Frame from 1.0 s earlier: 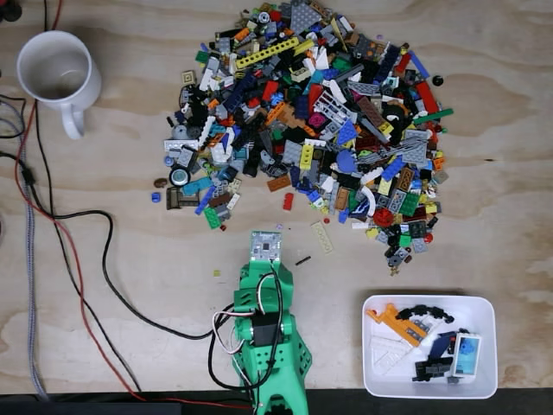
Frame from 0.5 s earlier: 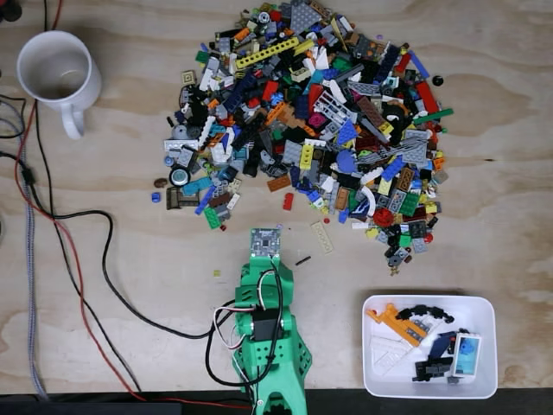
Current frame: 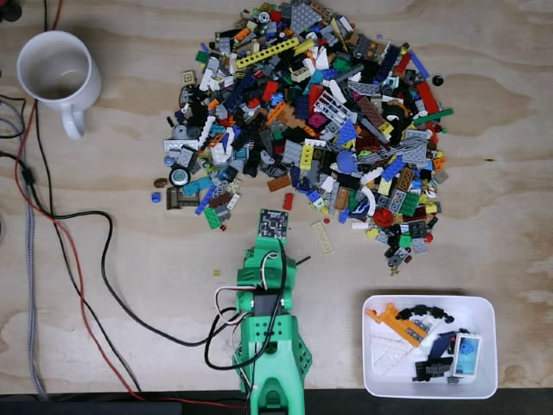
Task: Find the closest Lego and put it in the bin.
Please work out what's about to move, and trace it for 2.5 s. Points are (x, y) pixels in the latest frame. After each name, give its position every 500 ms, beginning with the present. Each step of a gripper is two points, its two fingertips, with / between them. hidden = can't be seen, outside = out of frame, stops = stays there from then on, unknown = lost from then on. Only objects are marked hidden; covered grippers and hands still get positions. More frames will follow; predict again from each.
gripper: (269, 252)/(269, 256) (281, 222)/(279, 230) (294, 211)/(291, 218) (288, 204)/(287, 208) (395, 266)/(390, 268) (434, 343)/(424, 343)

